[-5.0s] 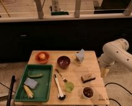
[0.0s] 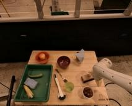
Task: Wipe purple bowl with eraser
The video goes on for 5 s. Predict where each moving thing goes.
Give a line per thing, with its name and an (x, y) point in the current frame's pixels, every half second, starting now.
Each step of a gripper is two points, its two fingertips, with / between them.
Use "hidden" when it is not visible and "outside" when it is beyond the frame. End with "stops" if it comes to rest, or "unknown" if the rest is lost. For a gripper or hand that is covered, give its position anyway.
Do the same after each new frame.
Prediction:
robot's right gripper: (97, 85)/(88, 73) (97, 85)/(88, 73) (97, 85)/(88, 73) (97, 85)/(87, 73) (97, 84)/(87, 73) (96, 84)/(87, 72) (95, 83)/(86, 72) (93, 83)/(85, 73) (90, 80)/(87, 76) (90, 77)/(89, 76) (91, 74)/(90, 74)

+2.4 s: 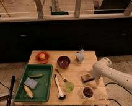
wooden eraser with black felt: (88, 78) (88, 78) (89, 78) (89, 77) (89, 77) (89, 77) (88, 75) (85, 74) (83, 72) (80, 71) (78, 69)
robot's right gripper: (96, 84)/(87, 72) (95, 83)/(86, 72) (94, 83)/(85, 72) (91, 81)/(86, 75) (89, 77)/(89, 77) (90, 75)/(90, 74) (90, 73)/(89, 72) (88, 70)/(87, 70) (86, 68)/(85, 67) (83, 65)/(82, 65) (80, 63)/(79, 62)

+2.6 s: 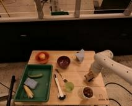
wooden eraser with black felt: (90, 77) (87, 75) (85, 74) (82, 72) (80, 71) (78, 69) (75, 67) (73, 66) (71, 64) (68, 63) (66, 61)
robot's right gripper: (91, 74)/(90, 74) (89, 72)/(88, 71) (87, 70)/(87, 69) (85, 67)/(84, 67) (82, 65)/(82, 64) (79, 62)/(79, 62) (76, 61)/(76, 60) (73, 60)/(73, 59) (71, 59)/(70, 58) (69, 59)/(68, 58) (67, 59)/(67, 58)

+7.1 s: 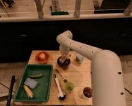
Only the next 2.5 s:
wooden eraser with black felt: (63, 59) (59, 60) (61, 63) (65, 62) (64, 60) (61, 60)
robot's right gripper: (63, 58)/(62, 57) (59, 58)/(58, 58) (60, 61)/(59, 61) (65, 61)/(64, 61) (65, 57)/(64, 57) (59, 59)/(58, 58)

